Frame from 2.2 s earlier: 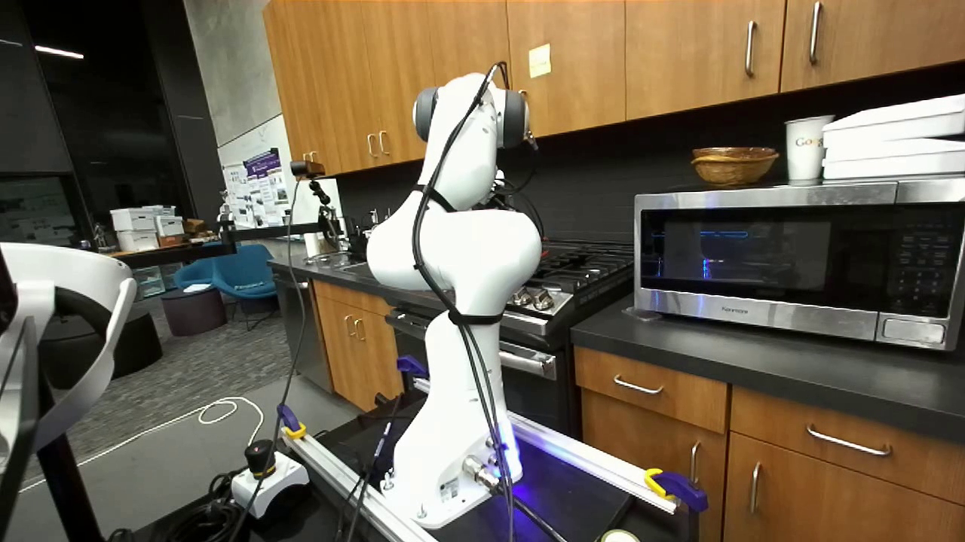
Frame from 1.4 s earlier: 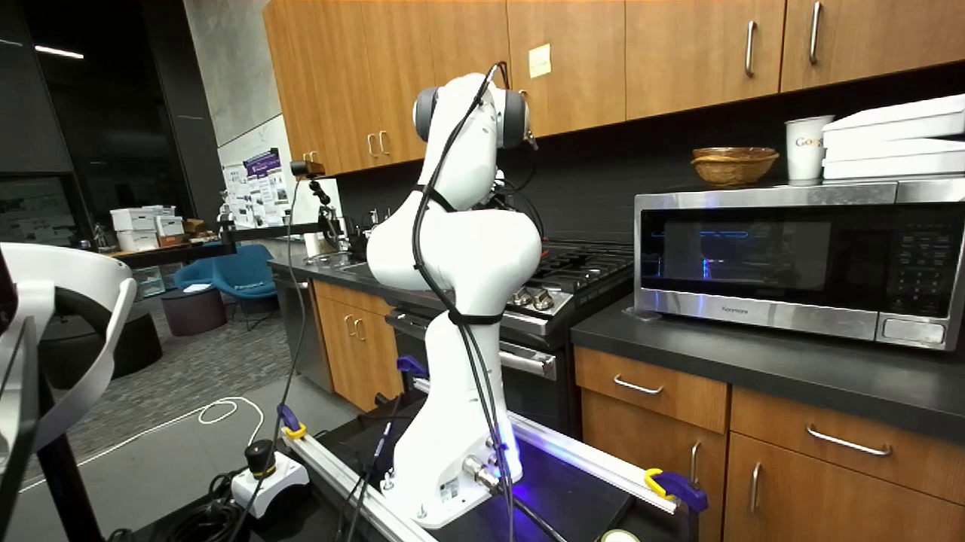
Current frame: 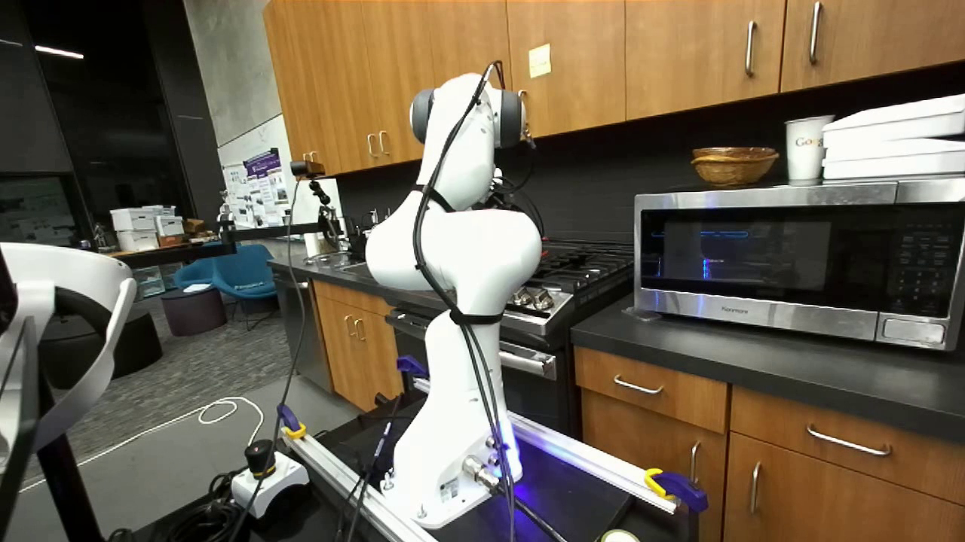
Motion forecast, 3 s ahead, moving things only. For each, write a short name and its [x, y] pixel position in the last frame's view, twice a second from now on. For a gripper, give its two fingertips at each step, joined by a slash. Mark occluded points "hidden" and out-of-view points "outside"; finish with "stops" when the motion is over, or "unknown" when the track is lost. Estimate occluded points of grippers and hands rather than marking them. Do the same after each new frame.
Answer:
gripper: [526, 218]/[513, 214] [525, 211]/[511, 206] [524, 200]/[510, 194] [523, 197]/[509, 191] [523, 191]/[509, 185] [523, 190]/[509, 183] [519, 173]/[503, 166]

